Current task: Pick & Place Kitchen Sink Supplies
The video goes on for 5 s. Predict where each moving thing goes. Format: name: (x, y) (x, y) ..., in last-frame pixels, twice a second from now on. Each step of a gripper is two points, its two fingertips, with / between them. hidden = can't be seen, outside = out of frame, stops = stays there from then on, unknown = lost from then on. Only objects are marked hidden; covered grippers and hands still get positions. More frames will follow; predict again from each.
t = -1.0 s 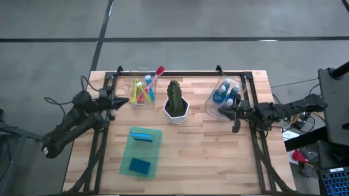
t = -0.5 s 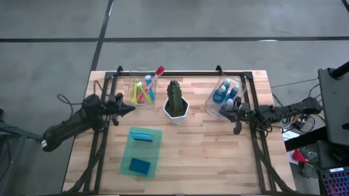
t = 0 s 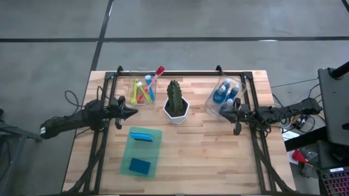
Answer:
blue sponge: (143, 139) (143, 139) (143, 139) (142, 143) stops
robot's left gripper: (138, 112)/(138, 112) (140, 124)/(140, 124) (136, 133)/(136, 133) (140, 119)/(140, 119) stops

